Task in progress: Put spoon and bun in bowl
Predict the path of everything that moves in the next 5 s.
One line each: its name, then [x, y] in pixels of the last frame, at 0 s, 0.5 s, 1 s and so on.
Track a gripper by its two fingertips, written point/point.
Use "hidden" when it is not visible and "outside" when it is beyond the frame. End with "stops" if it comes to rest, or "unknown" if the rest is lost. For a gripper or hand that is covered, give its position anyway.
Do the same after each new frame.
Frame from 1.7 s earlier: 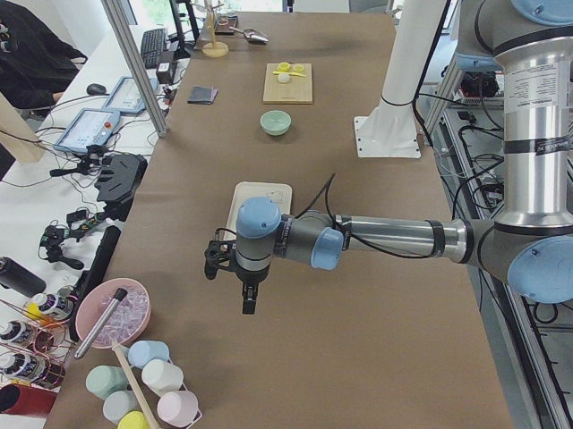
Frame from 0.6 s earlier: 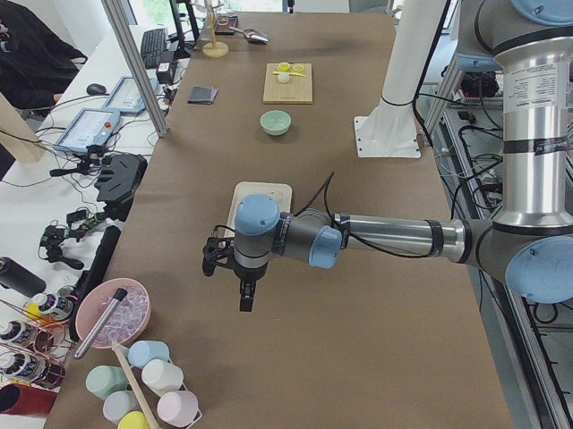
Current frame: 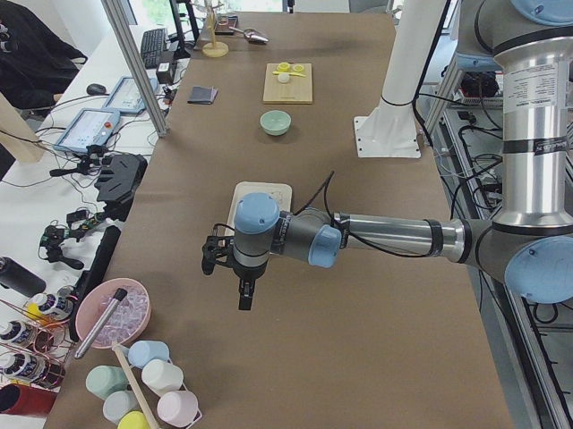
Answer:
robot's left gripper: [244, 305]/[248, 274] [244, 305]/[248, 274] [243, 303]/[247, 272] [242, 299]/[247, 268] [242, 297]/[247, 266] [240, 292]/[246, 262] [235, 241]/[240, 217] [227, 202]/[236, 180] [235, 201]/[245, 181] [246, 213]/[256, 195] [254, 220]/[262, 206]
robot's right gripper: [292, 14]/[294, 6] [292, 14]/[293, 6] [291, 14]/[293, 6] [291, 14]/[292, 6] [291, 13]/[292, 6] [290, 13]/[292, 6] [291, 14]/[292, 6] [288, 14]/[289, 7] [282, 19]/[280, 13] [283, 24]/[281, 18] [284, 26]/[281, 20]

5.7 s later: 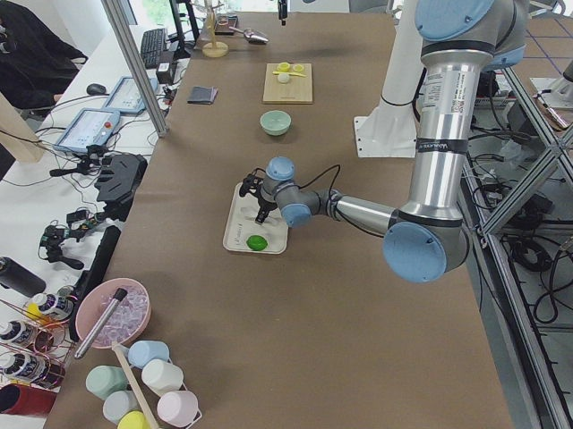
white spoon: [259, 216] [254, 191] [250, 165] [246, 140] [249, 131] [254, 125] [259, 119] [266, 118] [274, 119] [283, 120] hidden
robot's left gripper: [259, 224]/[265, 213] [265, 219]/[267, 216] [262, 180]/[264, 177] [254, 145]/[255, 141] [254, 137]/[255, 134] [254, 133]/[254, 130] [263, 123]/[264, 120] [282, 118]/[283, 115] [282, 115]/[282, 113] [280, 116]/[281, 113] [269, 122]/[274, 107]
robot's right gripper: [284, 26]/[281, 20] [283, 27]/[280, 21] [277, 37]/[275, 32] [278, 65]/[276, 57] [284, 80]/[282, 72] [284, 81]/[283, 77] [276, 75]/[275, 73] [270, 77]/[270, 76] [271, 83]/[271, 82] [273, 87]/[273, 86] [275, 99]/[276, 98]

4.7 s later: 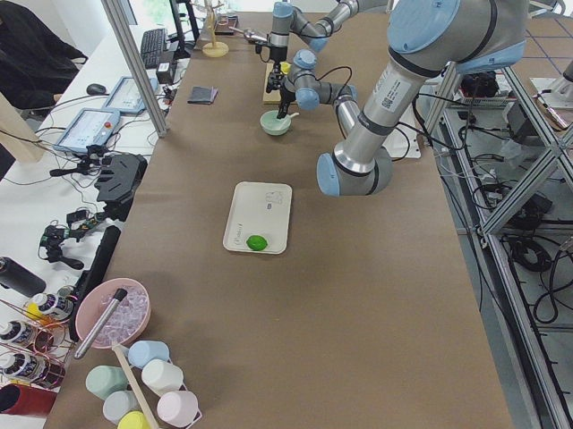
robot's left gripper: [278, 118]/[280, 110] [263, 127]/[270, 112] [247, 148]/[259, 134] [238, 166]/[250, 152] [232, 177]/[244, 162] [231, 176]/[243, 160] [225, 195]/[237, 178] [217, 248]/[230, 224] [221, 285]/[231, 256] [227, 301]/[236, 271] [231, 307]/[237, 276]
robot's right gripper: [274, 91]/[274, 89] [275, 105]/[275, 104] [272, 116]/[272, 114] [269, 116]/[270, 111] [272, 107]/[273, 98] [273, 104]/[274, 93] [269, 70]/[269, 58] [273, 35]/[273, 23] [283, 12]/[282, 3] [291, 5]/outside [292, 4]/outside

